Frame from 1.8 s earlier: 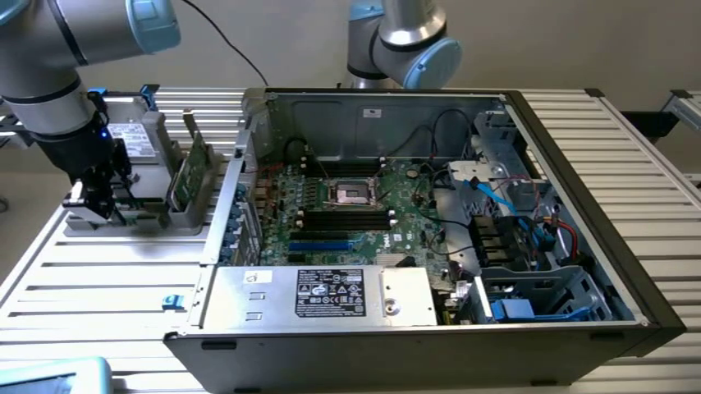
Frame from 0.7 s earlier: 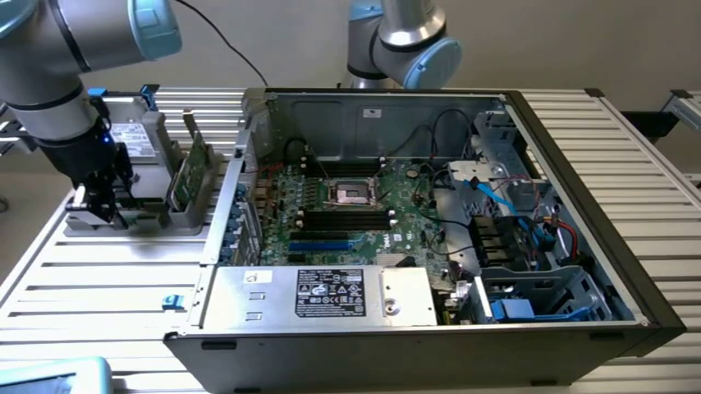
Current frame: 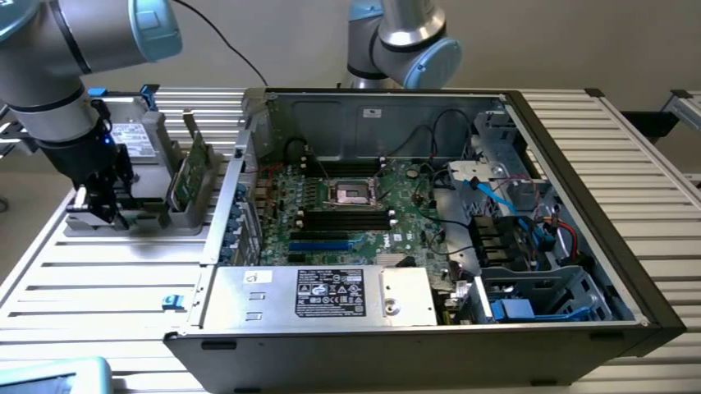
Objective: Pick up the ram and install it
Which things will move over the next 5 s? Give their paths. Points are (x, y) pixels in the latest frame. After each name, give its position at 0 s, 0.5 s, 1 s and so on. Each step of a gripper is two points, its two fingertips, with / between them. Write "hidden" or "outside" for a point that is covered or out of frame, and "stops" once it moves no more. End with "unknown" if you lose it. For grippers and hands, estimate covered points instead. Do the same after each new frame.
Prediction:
green RAM stick: (117, 218) (117, 218) (117, 217) (116, 215) (115, 214) (112, 211) (106, 202) (100, 193) (94, 182) (91, 169) (90, 156)
black robot gripper: (124, 229)/(137, 211) (127, 223)/(133, 214) (129, 219)/(131, 215) (128, 217)/(130, 213) (127, 215)/(129, 211) (125, 212)/(127, 207) (119, 202)/(122, 198) (114, 193)/(116, 188) (109, 182)/(111, 177) (106, 169)/(109, 165) (105, 156)/(107, 151)

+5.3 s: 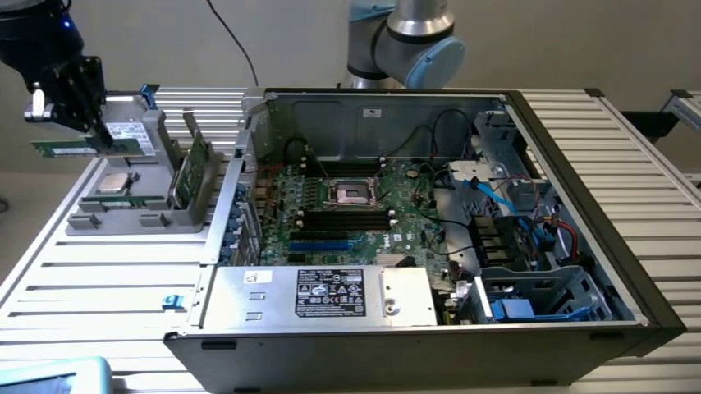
green RAM stick: (89, 148) (96, 138) (103, 128) (110, 118) (120, 111) (136, 109) (151, 107) (166, 105) (186, 103) (205, 101) (225, 100)
black robot gripper: (104, 148)/(106, 143) (112, 138)/(114, 134) (119, 128)/(121, 124) (127, 119)/(129, 114) (138, 112)/(140, 108) (153, 110)/(155, 106) (169, 108)/(170, 104) (184, 106)/(185, 102) (203, 104)/(204, 100) (223, 103)/(224, 98) (242, 101)/(243, 96)

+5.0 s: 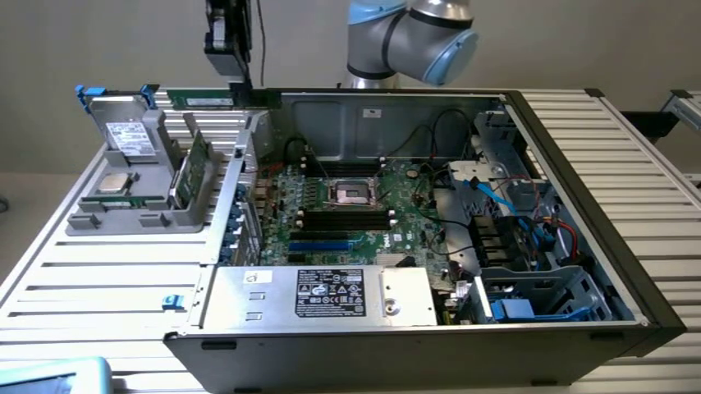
green RAM stick: (225, 100) (242, 100) (260, 101) (278, 102) (289, 104) (298, 106) (305, 108) (312, 109) (320, 108) (327, 106) (334, 105)
black robot gripper: (242, 101)/(243, 96) (260, 101)/(261, 97) (277, 102)/(278, 98) (294, 103)/(296, 98) (305, 105)/(306, 100) (314, 107)/(314, 103) (321, 109)/(321, 105) (329, 111)/(329, 106) (337, 109)/(337, 104) (344, 107)/(344, 103) (351, 106)/(351, 102)

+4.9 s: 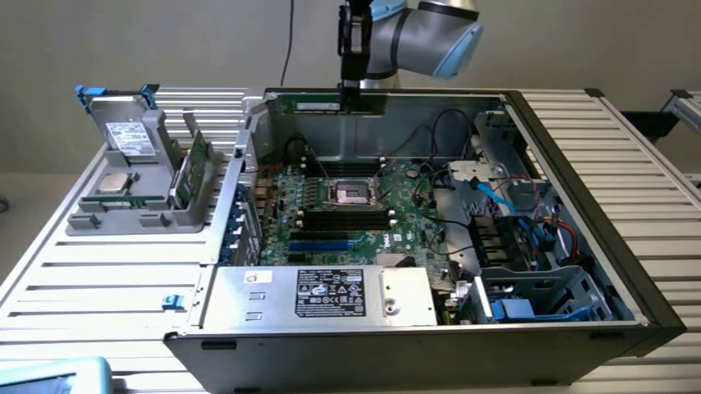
green RAM stick: (332, 105) (339, 104) (343, 103) (344, 103) (344, 103) (344, 104) (344, 107) (344, 112) (343, 116) (343, 120) (343, 122)
black robot gripper: (349, 106)/(349, 102) (356, 105)/(356, 101) (360, 104)/(360, 100) (360, 104)/(360, 100) (360, 104)/(360, 100) (360, 105)/(360, 101) (360, 108)/(360, 104) (360, 113)/(360, 108) (360, 117)/(360, 113) (359, 121)/(359, 116) (359, 123)/(359, 119)

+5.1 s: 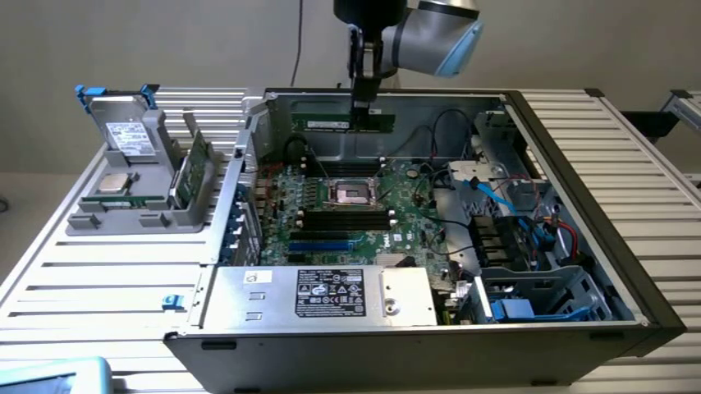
green RAM stick: (343, 123) (344, 129) (344, 135) (344, 140) (343, 145) (343, 149) (343, 154) (344, 160) (346, 164) (346, 170) (346, 176)
black robot gripper: (359, 124)/(359, 119) (359, 131)/(359, 126) (359, 136)/(359, 132) (359, 141)/(359, 137) (359, 146)/(359, 141) (358, 150)/(358, 146) (358, 155)/(358, 151) (359, 161)/(359, 156) (361, 166)/(361, 161) (361, 171)/(361, 167) (361, 177)/(361, 173)

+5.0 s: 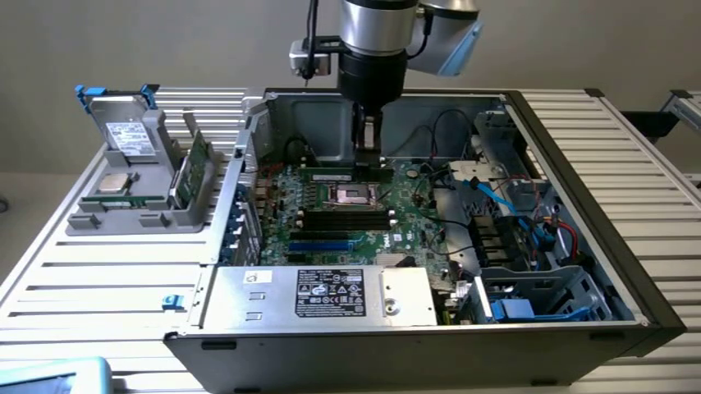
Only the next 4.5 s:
green RAM stick: (346, 176) (346, 180) (347, 185) (347, 189) (347, 193) (347, 197) (347, 201) (347, 204) stops
black robot gripper: (361, 177)/(361, 173) (362, 182)/(362, 177) (362, 186)/(362, 181) (362, 190)/(362, 186) (363, 194)/(363, 190) (363, 198)/(363, 194) (363, 202)/(363, 197) (362, 205)/(362, 201) stops

